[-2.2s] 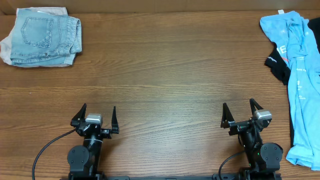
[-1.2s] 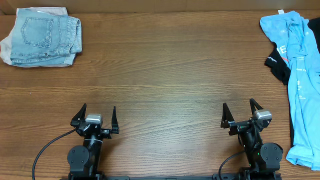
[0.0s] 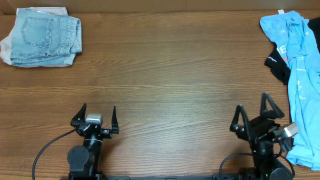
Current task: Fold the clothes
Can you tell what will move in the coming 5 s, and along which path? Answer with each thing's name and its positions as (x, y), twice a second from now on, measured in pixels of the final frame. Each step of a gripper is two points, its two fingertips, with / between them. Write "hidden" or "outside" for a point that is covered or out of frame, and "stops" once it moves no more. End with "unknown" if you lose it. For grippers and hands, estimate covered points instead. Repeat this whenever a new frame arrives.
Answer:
light blue printed T-shirt: (303, 82) (303, 82) (303, 82) (303, 82) (303, 82) (303, 82) (303, 82) (303, 82) (303, 82) (304, 79) (255, 73)
robot's right gripper: (239, 106)/(264, 94) (273, 52)/(304, 58) (298, 9)/outside (293, 35)/(317, 45) (286, 41)/(308, 50) (286, 44)/(305, 56) (287, 44)/(305, 57) (288, 45)/(304, 56) (296, 52)/(296, 52) (312, 37)/(312, 37) outside

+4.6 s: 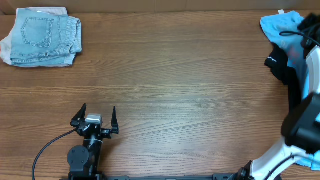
light blue printed T-shirt: (305, 78) (243, 72) (185, 68) (161, 71) stops
robot's left gripper: (86, 105)/(114, 107) (86, 105)/(114, 107) (86, 105)/(114, 107) (86, 105)/(114, 107) (86, 105)/(114, 107) (86, 105)/(113, 107) (96, 98)/(125, 109) (89, 84)/(120, 95) (101, 66)/(125, 74) (109, 75)/(133, 77) (110, 85)/(132, 85)
robot's right gripper: (317, 22)/(317, 22) outside (108, 46)/(119, 40) (149, 47)/(176, 39) (195, 67)/(221, 72) (180, 87)/(202, 94) (182, 86)/(203, 94) stops

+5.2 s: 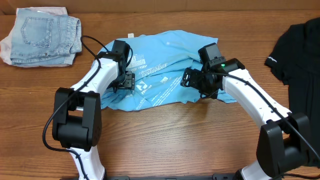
light blue printed T-shirt: (160, 71) (160, 71) (160, 71) (160, 71) (156, 69) (147, 70) (144, 71) (144, 71) (143, 71) (143, 75) (143, 75)
robot's left gripper: (111, 86)/(129, 86) (109, 82)/(126, 82) (111, 82)/(124, 81) (117, 82)/(117, 82) (83, 39)/(84, 39) (35, 56)/(35, 56) (37, 58)/(37, 58) (37, 59)/(38, 59) (37, 59)/(38, 58) stops
robot's right gripper: (181, 84)/(202, 92) (181, 84)/(202, 92) (181, 84)/(202, 92) (181, 84)/(202, 92) (184, 91)/(206, 99) (179, 102)/(202, 108) (179, 95)/(198, 97) (177, 102)/(196, 103) (180, 102)/(191, 103) (182, 104)/(193, 103) (182, 103)/(185, 102)

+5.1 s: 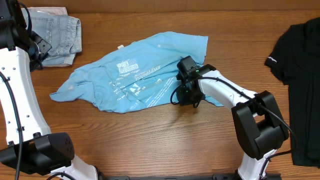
light blue printed T-shirt: (143, 75) (158, 75) (185, 73) (191, 75) (191, 75) (191, 75) (191, 75) (191, 74) (191, 72) stops
robot's left gripper: (38, 60)/(40, 57) (40, 64)/(48, 55) (91, 80)/(111, 70) (138, 104)/(158, 101) (147, 120)/(169, 119) (150, 122)/(173, 124) (147, 130)/(167, 133) (156, 133)/(156, 133) (143, 120)/(144, 120) (132, 114)/(132, 115) (130, 114)/(130, 114)
robot's right gripper: (184, 103)/(184, 102) (207, 77)/(207, 77) (231, 50)/(234, 51) (231, 50)/(236, 51) (226, 51)/(242, 56) (221, 52)/(245, 60) (220, 52)/(245, 60) (220, 52)/(245, 61) (218, 64)/(243, 72) (214, 68)/(232, 74) (219, 67)/(235, 73)

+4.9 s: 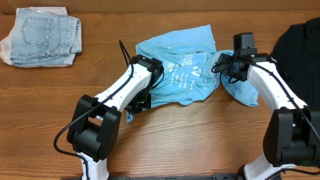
robot's left gripper: (130, 114)/(131, 114) (130, 114)/(130, 114) (130, 114)/(130, 114) (130, 113)/(130, 113) (126, 94)/(126, 94) (113, 91)/(121, 91) (122, 108)/(144, 110) (108, 105)/(131, 102) (115, 113)/(136, 112) (116, 114)/(134, 112) (119, 116)/(130, 115)
robot's right gripper: (219, 66)/(235, 72) (219, 66)/(233, 71) (220, 65)/(229, 69) (225, 71)/(225, 71) (241, 54)/(241, 54) (250, 55)/(250, 55) (260, 58)/(260, 58) stops

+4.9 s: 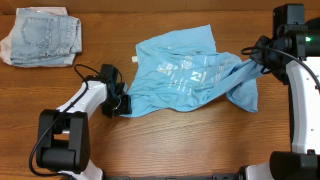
light blue printed T-shirt: (190, 74) (190, 74) (190, 73) (190, 73) (190, 71) (182, 66) (153, 78) (155, 69) (164, 56) (173, 43) (170, 34)
robot's left gripper: (120, 114)/(131, 113) (114, 112)/(127, 111) (119, 108)/(128, 107) (120, 110)/(120, 110) (118, 95)/(118, 95) (90, 55)/(90, 55) (20, 68)/(20, 68) (43, 40)/(43, 40) (21, 35)/(21, 34) outside outside
robot's right gripper: (261, 58)/(261, 58) (261, 58)/(261, 58) (261, 58)/(261, 58) (261, 58)/(261, 58) (258, 58)/(258, 58) (267, 47)/(267, 47) (285, 24)/(285, 24) (285, 13)/(285, 13) (286, 10)/(286, 10) outside outside

